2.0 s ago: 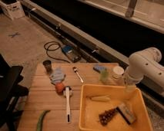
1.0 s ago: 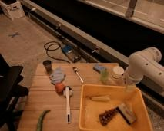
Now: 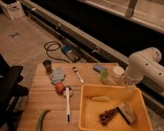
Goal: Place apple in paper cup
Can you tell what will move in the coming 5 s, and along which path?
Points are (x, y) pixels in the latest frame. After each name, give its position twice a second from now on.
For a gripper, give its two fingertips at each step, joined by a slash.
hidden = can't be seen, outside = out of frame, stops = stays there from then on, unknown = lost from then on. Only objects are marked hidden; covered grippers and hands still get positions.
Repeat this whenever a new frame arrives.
robot's right gripper: (127, 94)/(123, 79) (118, 85)/(114, 70) (99, 78)/(94, 64) (86, 77)/(80, 63) (86, 77)/(80, 63) (76, 76)/(69, 63) (66, 81)/(59, 68) (66, 81)/(59, 68) (63, 86)/(56, 74) (61, 91)/(54, 80) (61, 94)/(55, 84)

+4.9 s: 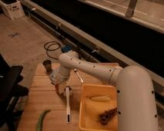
red apple: (60, 87) (60, 87) (60, 87) (60, 82) (69, 73) (82, 66) (91, 63) (92, 62) (100, 59) (112, 57) (117, 60)
robot's right gripper: (61, 94)/(55, 83) (61, 93)/(56, 83) (60, 93)/(55, 85) (58, 85)/(58, 84) (67, 77)/(66, 76) (83, 68)/(82, 67) (89, 66)/(88, 65) (89, 66)/(89, 65) (98, 63)/(97, 62) (111, 61)/(111, 60) (115, 63)/(115, 62)

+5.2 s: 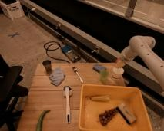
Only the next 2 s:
red apple: (120, 62) (121, 66) (121, 68) (119, 71) (118, 73)
robot's right gripper: (117, 65)/(117, 63) (116, 71)/(119, 62) (116, 73)/(120, 62) (115, 73)/(119, 62) (118, 69)/(122, 57)

